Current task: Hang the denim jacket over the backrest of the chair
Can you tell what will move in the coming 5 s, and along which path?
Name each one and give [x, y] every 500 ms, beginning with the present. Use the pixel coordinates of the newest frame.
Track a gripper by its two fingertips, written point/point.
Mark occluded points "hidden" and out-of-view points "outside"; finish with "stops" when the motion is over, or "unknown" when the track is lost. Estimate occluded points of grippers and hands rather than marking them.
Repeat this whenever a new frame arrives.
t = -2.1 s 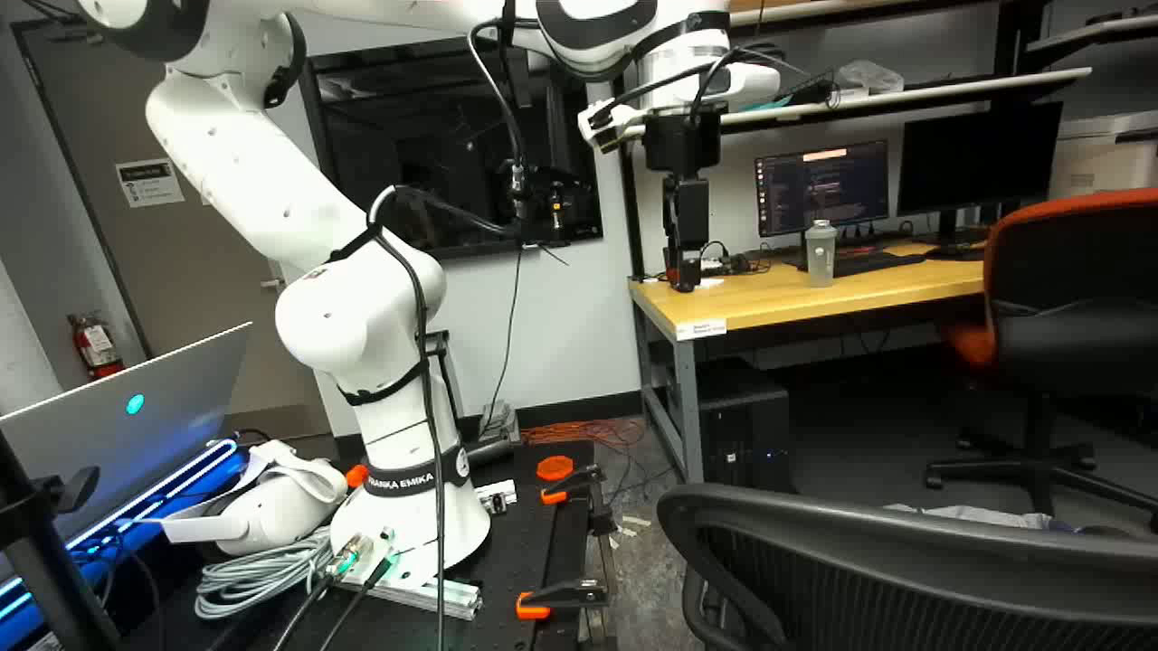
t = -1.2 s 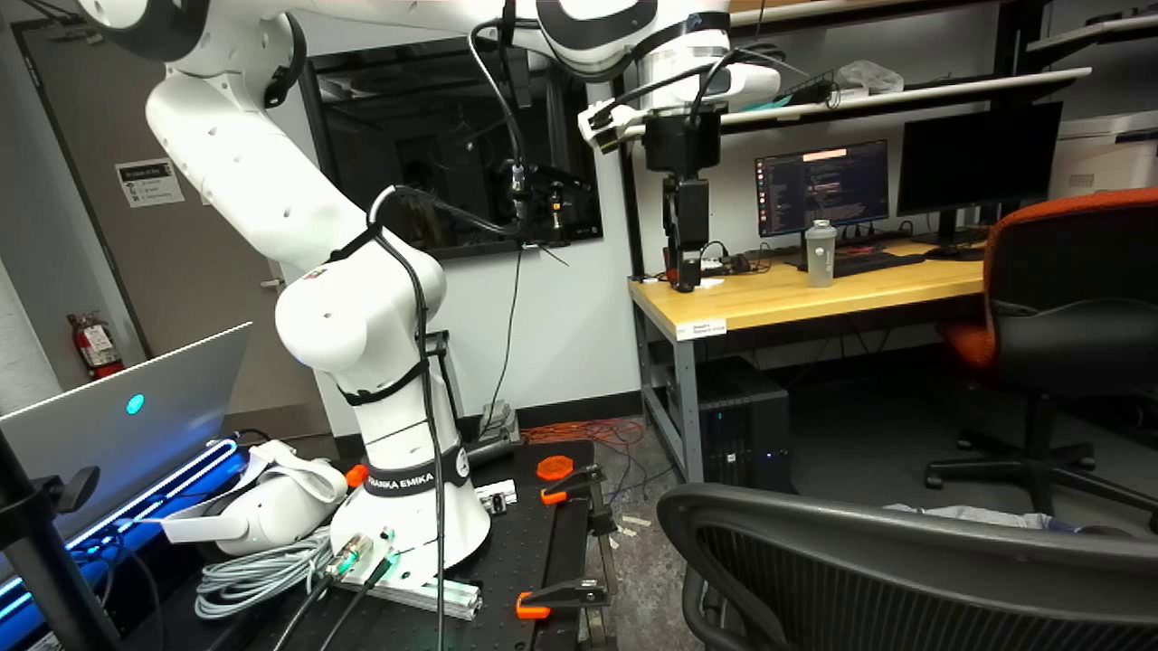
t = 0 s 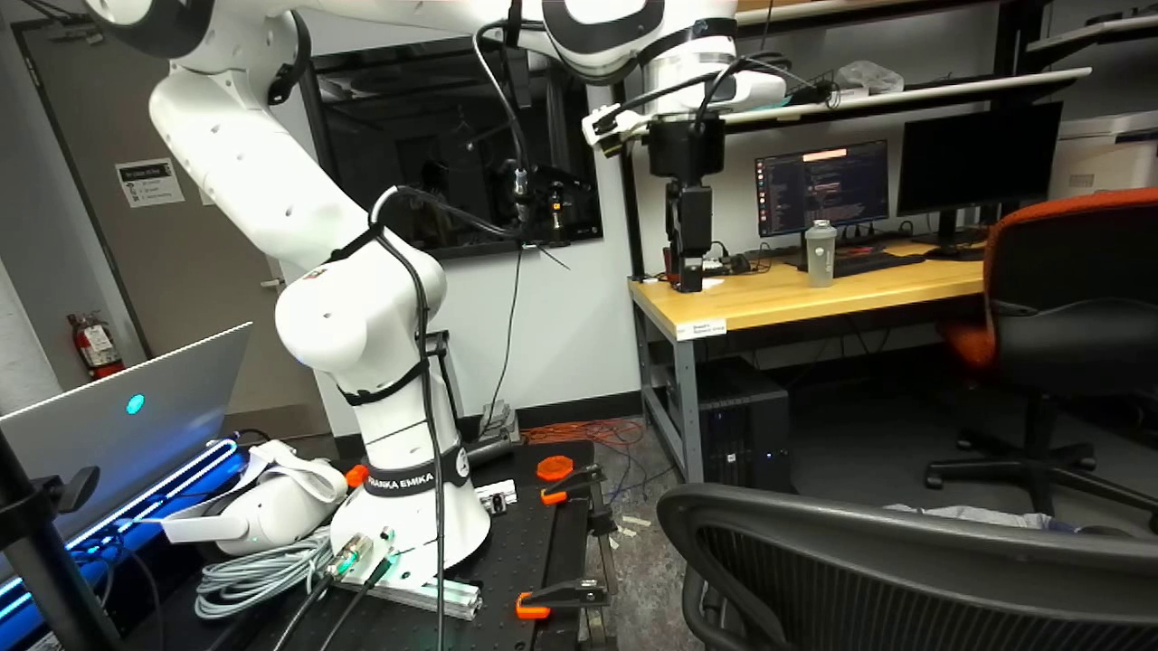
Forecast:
gripper: [692, 290]/[681, 274] [727, 297]/[713, 280] [823, 305]/[800, 288] [834, 303]/[812, 284] [884, 335]/[857, 312] [935, 371]/[900, 343] [939, 364]/[902, 338] [932, 389]/[896, 360] [920, 452]/[888, 419] [931, 465]/[899, 430] [947, 506]/[911, 469]

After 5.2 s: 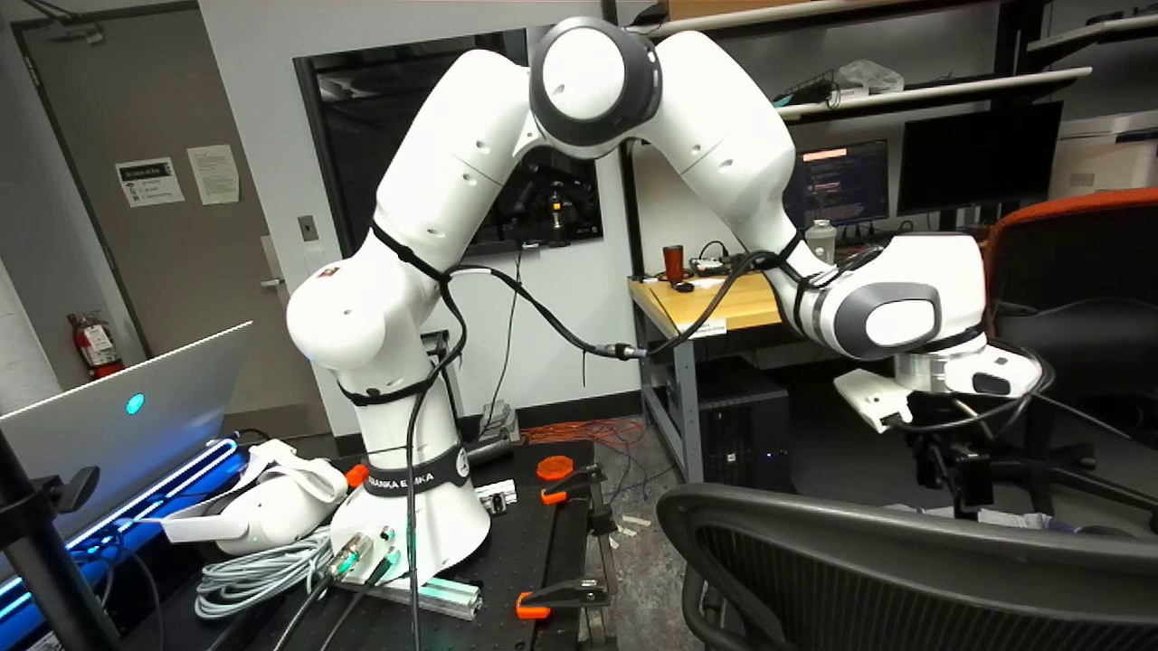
denim jacket: [977, 575] [977, 575] [977, 575] [977, 575] [977, 575] [977, 575] [977, 575] [977, 575] [1005, 564] [1005, 541] [983, 512]
gripper: [965, 523]/[927, 485] [1010, 530]/[968, 492] [1009, 557]/[967, 518] [1048, 612]/[1003, 570] [1041, 599]/[1000, 560] [1018, 622]/[991, 593] [1008, 611]/[1002, 605] [1013, 598]/[1012, 597] [1120, 526]/[1119, 525] [1074, 438]/[1073, 437] [977, 381]/[975, 381]

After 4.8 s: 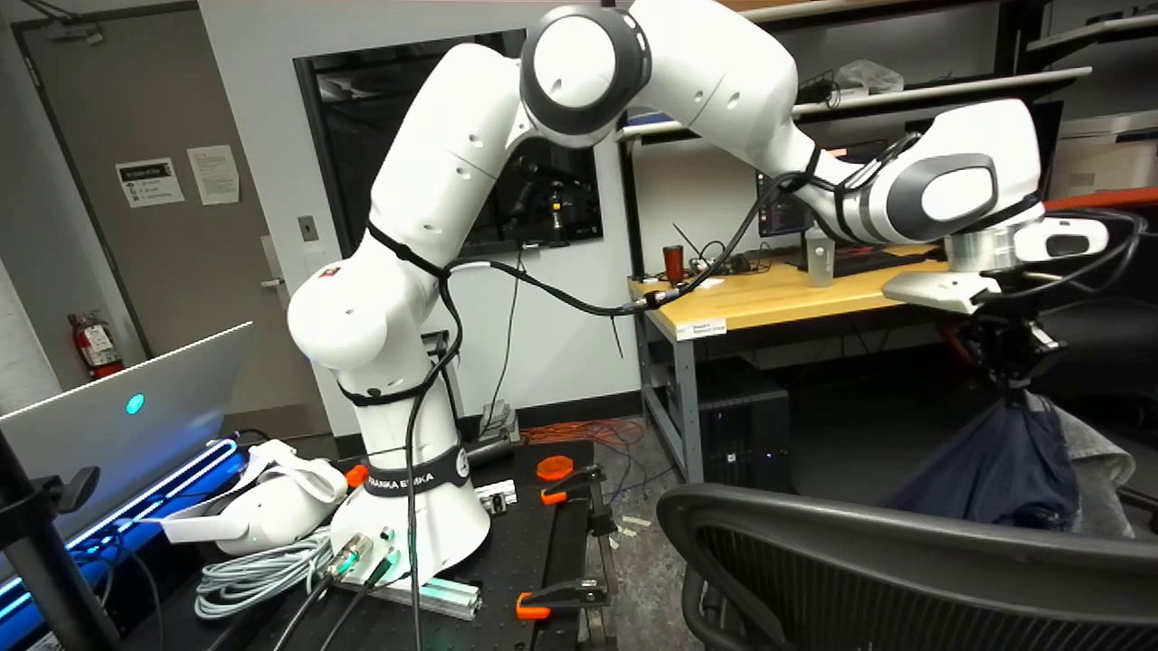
denim jacket: [999, 524] [958, 494] [946, 438] [938, 383] [952, 322] [958, 287] [970, 319] [985, 367] [999, 416] [1002, 422] [968, 552]
gripper: [1015, 402]/[1013, 401] [932, 343]/[930, 343] [900, 249]/[898, 249] [902, 167]/[900, 167] [915, 44]/[913, 45] outside outside [1064, 59]/[1060, 59] [1092, 61]/[1089, 62] outside outside

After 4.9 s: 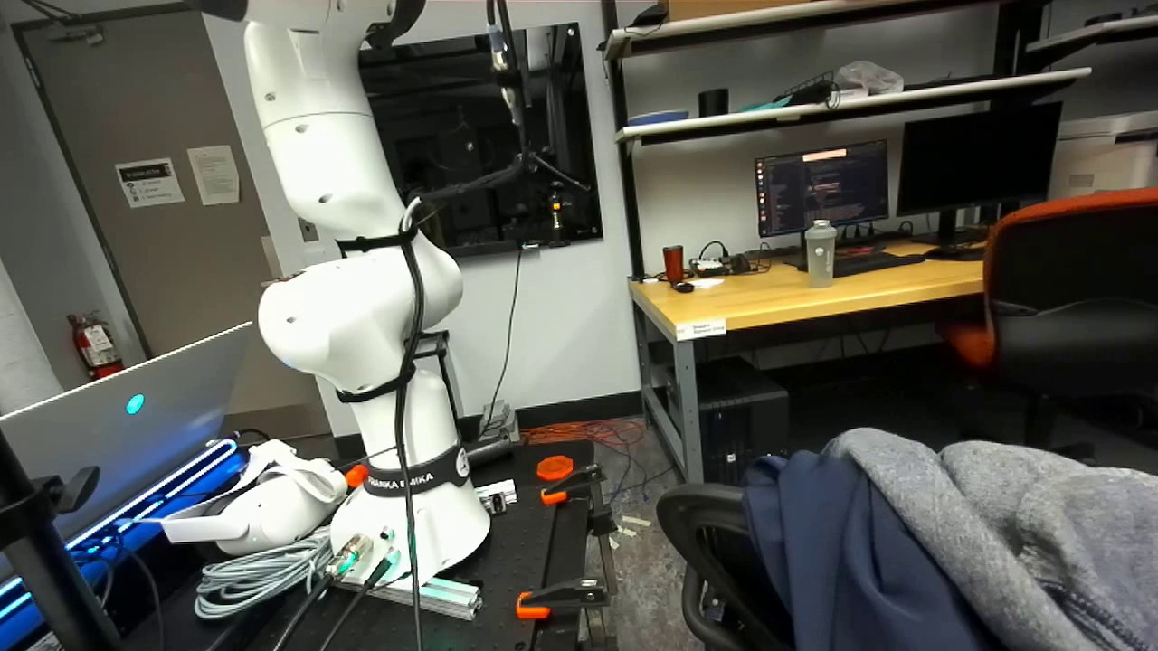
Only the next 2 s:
gripper: outside outside outside [994, 149]/[905, 172] [854, 235]/[796, 237]

